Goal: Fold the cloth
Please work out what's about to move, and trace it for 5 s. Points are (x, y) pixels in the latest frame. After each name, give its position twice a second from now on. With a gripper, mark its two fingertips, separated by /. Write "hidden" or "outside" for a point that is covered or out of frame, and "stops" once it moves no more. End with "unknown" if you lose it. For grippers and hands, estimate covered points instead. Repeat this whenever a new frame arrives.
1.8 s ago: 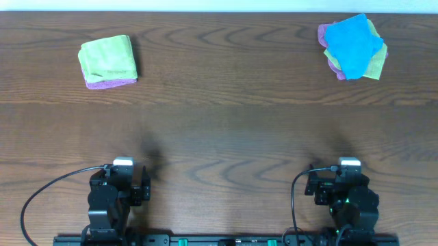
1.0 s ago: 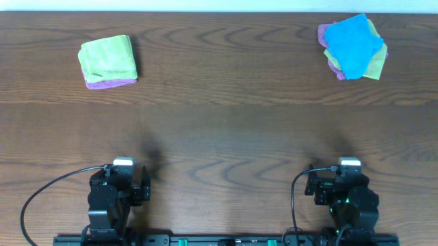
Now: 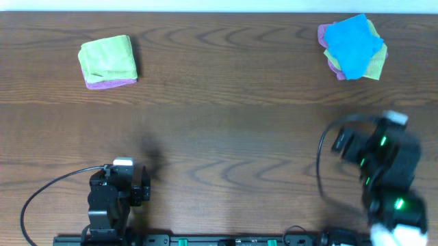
blue cloth: (353, 45) (353, 45) (353, 45) (353, 45) (353, 45) (355, 45) (351, 58) (312, 82) (251, 111) (212, 125) (208, 117)
robot's right gripper: (345, 120)/(383, 134) (370, 56)/(409, 71) (366, 34)/(402, 45) (356, 25)/(387, 34) (343, 39)/(372, 48) (354, 45)/(357, 46) (364, 38)/(364, 38) (316, 67)/(316, 67) (236, 102)/(236, 102) (201, 125)/(201, 125) (224, 80)/(236, 75)

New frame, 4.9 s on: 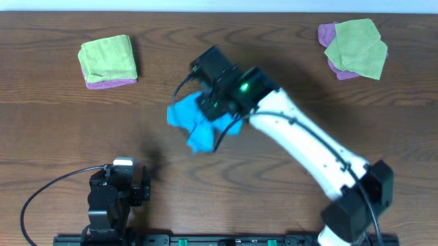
blue cloth: (205, 118) (219, 110) (229, 104) (229, 104) (229, 104) (229, 104) (228, 102) (225, 97) (221, 88) (219, 78) (219, 77)
robot's left gripper: (110, 166)/(144, 169) (110, 166)/(144, 169) (110, 166)/(144, 168) (110, 166)/(144, 169) (110, 166)/(144, 169) (110, 166)/(144, 169) (110, 166)/(144, 169) (110, 167)/(144, 167) (114, 170)/(146, 166) (121, 170)/(152, 168) (121, 170)/(152, 168)
robot's right gripper: (212, 100)/(212, 100) (266, 67)/(300, 62) (243, 108)/(275, 102) (215, 119)/(242, 114) (208, 120)/(235, 118) (209, 121)/(228, 120) (216, 113)/(216, 113) (205, 63)/(205, 63) (197, 43)/(197, 43) (202, 21)/(232, 17) (176, 66)/(203, 51)

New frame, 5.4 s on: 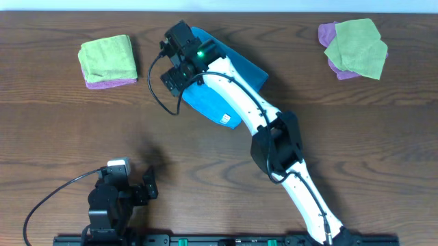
blue cloth: (219, 77) (219, 77) (219, 77) (219, 77) (217, 88) (215, 105) (213, 111) (212, 114) (212, 114) (211, 116) (207, 123)
robot's left gripper: (121, 170)/(152, 168) (121, 170)/(152, 168) (121, 170)/(152, 168) (121, 170)/(152, 168) (121, 170)/(152, 168) (121, 170)/(152, 168) (121, 170)/(152, 168) (110, 172)/(143, 167) (99, 176)/(133, 167) (98, 173)/(133, 164) (100, 171)/(135, 163)
robot's right gripper: (170, 88)/(192, 72) (173, 91)/(190, 78) (172, 87)/(188, 76) (176, 89)/(188, 80) (190, 97)/(190, 97) (192, 121)/(208, 100) (191, 123)/(208, 101) (173, 157)/(185, 137) (166, 149)/(178, 130) (165, 148)/(176, 132) (173, 152)/(173, 152)

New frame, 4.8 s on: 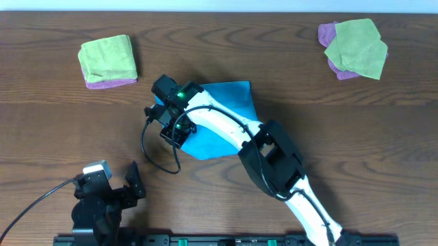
blue cloth: (209, 119) (203, 130) (196, 141) (190, 152) (190, 151) (190, 151) (190, 151) (190, 151) (190, 151) (190, 151) (191, 145)
robot's left gripper: (100, 171)/(135, 163) (100, 170)/(135, 163) (101, 170)/(135, 163) (116, 174)/(147, 168) (130, 166)/(160, 159) (151, 181)/(174, 168) (154, 193)/(174, 174) (159, 204)/(176, 182) (158, 199)/(172, 179) (163, 182)/(163, 182) (161, 157)/(161, 157)
robot's right gripper: (171, 144)/(171, 144) (161, 152)/(161, 152) (159, 159)/(175, 138) (190, 140)/(210, 125) (209, 145)/(228, 131) (221, 169)/(244, 164) (221, 172)/(246, 170) (222, 165)/(243, 166) (224, 164)/(240, 165) (226, 163)/(237, 164) (233, 152)/(233, 152)

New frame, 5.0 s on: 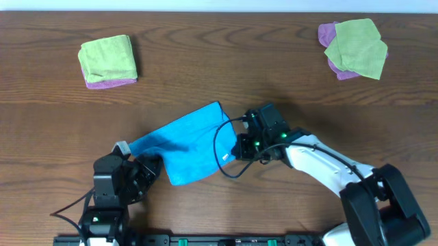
blue cloth: (191, 145) (198, 136) (196, 135) stops
robot's left gripper: (161, 157)/(161, 157) (154, 154)/(154, 154) (155, 162)/(155, 162) (148, 149)/(151, 145) (148, 156)/(165, 137) (156, 168)/(172, 148) (164, 171)/(180, 151) (175, 163)/(180, 158) (179, 157)/(182, 154) (172, 163)/(186, 151) (172, 162)/(185, 151)
robot's right gripper: (233, 152)/(233, 152) (260, 135)/(260, 135) (261, 136)/(261, 136) (248, 118)/(248, 118) (246, 120)/(246, 120) (246, 120)/(246, 120) (246, 120)/(246, 120) (246, 121)/(246, 121) (247, 123)/(247, 123) stops

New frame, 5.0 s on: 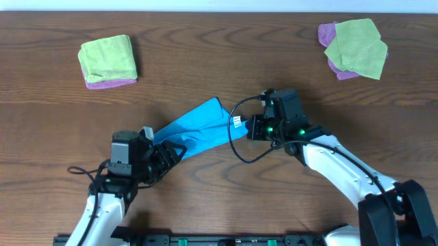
blue cloth: (196, 133) (196, 133) (196, 132) (197, 131) (199, 130) (199, 130) (200, 131) (210, 149) (214, 163) stops
robot's left gripper: (172, 162)/(185, 151) (164, 162)/(178, 150) (165, 154)/(178, 142) (166, 154)/(177, 142) (172, 142)/(173, 141) (169, 138)/(169, 138) (168, 145)/(168, 144) (180, 167)/(180, 166) (179, 166)/(188, 157) (176, 161)/(186, 153) (176, 157)/(184, 151)
robot's right gripper: (246, 125)/(246, 125) (246, 125)/(246, 125) (246, 125)/(246, 125) (246, 125)/(246, 125) (246, 125)/(246, 125) (247, 129)/(247, 129) (251, 141)/(251, 141) (261, 163)/(261, 163) (257, 165)/(266, 164) (243, 140)/(251, 138) (214, 154)/(216, 153)

